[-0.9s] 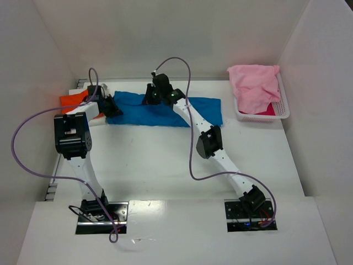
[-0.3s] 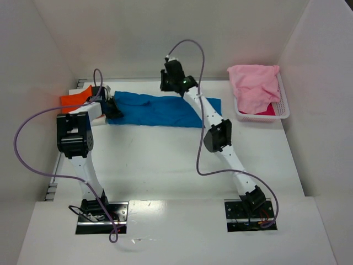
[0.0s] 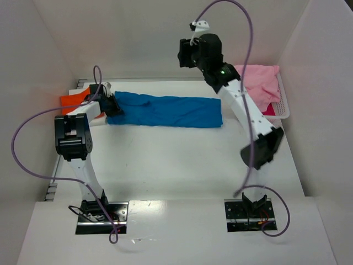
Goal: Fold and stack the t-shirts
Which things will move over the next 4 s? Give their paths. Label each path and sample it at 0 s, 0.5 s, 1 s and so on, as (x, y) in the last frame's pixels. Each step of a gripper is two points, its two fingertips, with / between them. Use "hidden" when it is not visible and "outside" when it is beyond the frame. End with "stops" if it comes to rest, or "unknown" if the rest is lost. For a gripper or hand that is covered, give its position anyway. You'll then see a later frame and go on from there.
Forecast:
blue t-shirt: (164, 110) (164, 110) (164, 110) (164, 110) (164, 110) (164, 114) (165, 122) stops
robot's left gripper: (124, 112)/(124, 112) (125, 94)/(136, 93) (131, 110)/(138, 108) (135, 117)/(135, 117) (136, 115)/(136, 115) (135, 116)/(135, 116) (134, 118)/(134, 118) (137, 112)/(137, 112) (128, 106)/(137, 103)
robot's right gripper: (177, 56)/(189, 53) (199, 100)/(200, 100) (201, 107)/(203, 106) (202, 110)/(204, 110) (202, 115)/(203, 115) (201, 122)/(201, 122) (189, 146)/(189, 146) (181, 155)/(181, 155) (192, 127)/(209, 119)

